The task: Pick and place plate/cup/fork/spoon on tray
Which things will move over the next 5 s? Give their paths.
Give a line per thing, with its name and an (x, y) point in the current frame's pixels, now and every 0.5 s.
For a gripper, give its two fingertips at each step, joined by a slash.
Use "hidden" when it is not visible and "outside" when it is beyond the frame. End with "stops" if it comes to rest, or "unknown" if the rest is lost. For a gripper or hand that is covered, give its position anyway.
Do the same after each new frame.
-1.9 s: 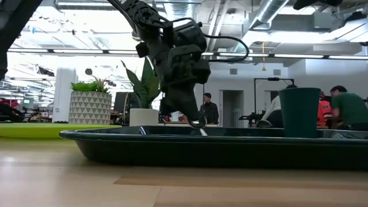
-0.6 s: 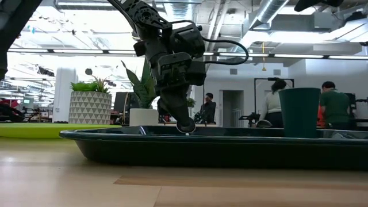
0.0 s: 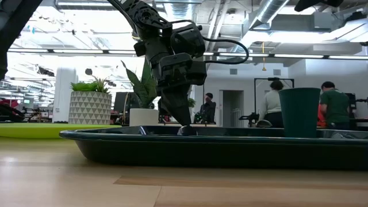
fork with wooden handle: hidden hidden hidden hidden hidden hidden hidden (189, 119) (177, 74) (164, 61) (156, 55)
robot's left gripper: (187, 127)/(188, 125) (197, 97)/(201, 94) (178, 99)/(189, 96) (181, 109)/(195, 107) (180, 123)/(196, 122) (174, 141)/(188, 141) (181, 141)/(184, 141) (189, 119)/(193, 119) (176, 78)/(180, 77) (162, 60)/(166, 58) (153, 59)/(159, 57)
robot's right gripper: outside/(299, 12) outside/(300, 12) (302, 6)/(303, 20) (299, 6)/(301, 20) (299, 7)/(302, 20) (300, 8)/(303, 21) (300, 8)/(303, 21) (300, 8)/(303, 21) (300, 9)/(303, 21) stops

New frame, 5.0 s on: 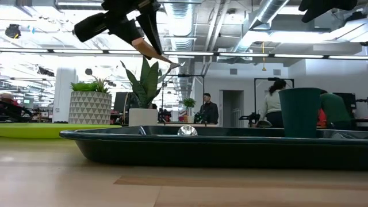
metal spoon: (187, 132) (187, 132) (187, 132) (187, 132) (187, 132) (187, 132) (187, 132) (187, 132) (186, 133) (178, 133) (178, 133)
fork with wooden handle: (156, 55) (151, 71) (148, 101) (146, 117) (144, 125) (145, 133) (149, 133) (151, 133) (151, 135) (155, 135) (155, 135)
dark green tray: (231, 147) (231, 147) (231, 147) (231, 147) (231, 147) (231, 147) (231, 147) (231, 147) (228, 149) (217, 150) (217, 150)
robot's left gripper: (153, 59)/(159, 57) (152, 69)/(158, 67) (146, 108)/(153, 106) (149, 122)/(156, 119) (147, 130)/(154, 127) (140, 140)/(148, 138) (151, 141)/(158, 139) (145, 145)/(154, 142) (145, 145)/(158, 141) (123, 140)/(156, 133) (134, 47)/(159, 36)
robot's right gripper: (302, 11)/(305, 23) (302, 11)/(305, 23) (302, 11)/(305, 23) (300, 8)/(304, 21) (300, 8)/(303, 21) (300, 7)/(303, 20) (299, 5)/(303, 19) (299, 5)/(303, 19) (299, 5)/(303, 19) (298, 4)/(302, 18) outside/(298, 14)

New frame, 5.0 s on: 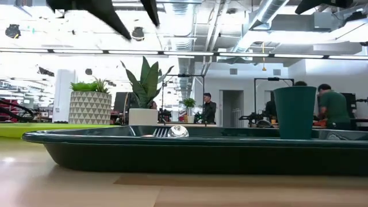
metal spoon: (178, 133) (178, 133) (178, 133) (178, 133) (178, 133) (178, 133) (178, 133) (178, 133) (178, 133) (181, 133) (196, 133)
fork with wooden handle: (155, 135) (155, 135) (155, 135) (155, 135) (155, 135) (155, 135) (155, 135) (155, 135) (155, 135) (159, 135) (175, 136)
lime green plate: (53, 131) (53, 131) (53, 131) (53, 131) (53, 131) (53, 131) (53, 131) (53, 131) (58, 129) (71, 127) (87, 123)
dark green tray: (217, 150) (217, 150) (217, 150) (217, 150) (217, 150) (217, 150) (217, 150) (217, 150) (217, 150) (223, 150) (247, 151)
dark teal cup: (295, 116) (295, 116) (295, 116) (295, 116) (295, 116) (295, 116) (295, 116) (295, 116) (295, 116) (300, 116) (321, 116)
robot's left gripper: (134, 47)/(159, 36) outside (75, 43)/(86, 32) (75, 85)/(89, 83) (81, 94)/(94, 93) (72, 108)/(82, 109) (67, 118)/(78, 119) (47, 125)/(62, 127) (39, 134)/(48, 134) (42, 130)/(44, 130) (54, 119)/(54, 119)
robot's right gripper: outside/(298, 14) (288, 0)/(291, 18) (284, 13)/(284, 33) (268, 19)/(268, 33) (264, 43)/(265, 51) (248, 45)/(252, 54) stops

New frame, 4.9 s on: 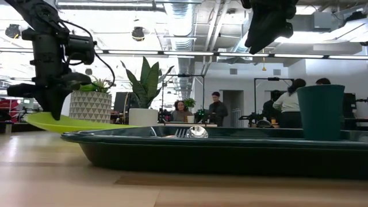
metal spoon: (196, 133) (196, 133) (196, 133) (196, 133) (196, 133) (196, 133) (189, 133) (178, 133) (156, 132) (132, 132) (132, 132)
fork with wooden handle: (175, 136) (175, 136) (175, 136) (175, 136) (175, 136) (175, 136) (167, 136) (156, 135) (133, 135) (106, 134) (106, 134)
lime green plate: (85, 125) (94, 115) (102, 103) (110, 79) (120, 61) (120, 62) (119, 63) (119, 63) (118, 63) (118, 63) (124, 49)
dark green tray: (247, 151) (247, 151) (247, 151) (247, 151) (247, 151) (246, 151) (231, 151) (218, 150) (197, 150) (175, 150) (175, 150)
dark teal cup: (321, 116) (321, 116) (321, 116) (321, 116) (321, 116) (317, 116) (303, 116) (292, 116) (273, 116) (254, 116) (254, 116)
robot's left gripper: (54, 121)/(54, 121) (63, 105)/(63, 105) (67, 89)/(67, 89) (72, 75)/(72, 75) (81, 63)/(81, 63) (81, 64)/(81, 64) (81, 64)/(81, 64) (81, 64)/(81, 64) (81, 65)/(81, 65) (81, 66)/(81, 66) (88, 59)/(88, 59)
robot's right gripper: (247, 46)/(252, 54) (258, 49)/(263, 56) (354, 53)/(357, 56) outside outside outside outside outside (365, 147)/(366, 147) (341, 141)/(342, 141) (348, 118)/(348, 118)

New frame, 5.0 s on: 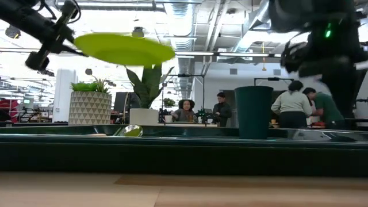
lime green plate: (124, 49) (131, 20) (152, 2) (187, 1) (254, 13) (265, 64) (271, 100) (270, 116) (270, 124) (272, 125) (274, 126)
robot's left gripper: (88, 59)/(88, 59) (96, 41)/(96, 41) (115, 28)/(115, 28) (145, 10)/(145, 10) (166, 30)/(166, 30) (172, 79)/(172, 79) (179, 87)/(179, 87) (180, 100)/(180, 100) (180, 118)/(180, 118) stops
robot's right gripper: (348, 118)/(348, 118) (355, 52)/(356, 53) (347, 39)/(348, 40) (351, 40)/(352, 40) (353, 40)/(353, 41) (352, 40)/(353, 41) (351, 40)/(352, 41) (350, 39)/(351, 40) (349, 38)/(349, 39) stops

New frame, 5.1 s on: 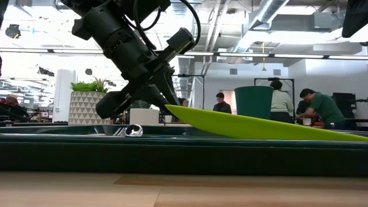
lime green plate: (274, 126) (273, 129) (279, 130) (281, 133) stops
robot's left gripper: (181, 118)/(181, 118) (178, 121)/(184, 116) (178, 121)/(190, 111) (179, 121)/(197, 104) (186, 56)/(200, 31) outside outside outside outside outside (83, 15)/outside
robot's right gripper: (348, 37)/(349, 38) (348, 37)/(349, 38) (348, 37)/(349, 38) (345, 37)/(346, 38) (316, 20)/(316, 22) outside outside outside (298, 29)/(298, 31) (287, 65)/(287, 67) (285, 73)/(285, 75)

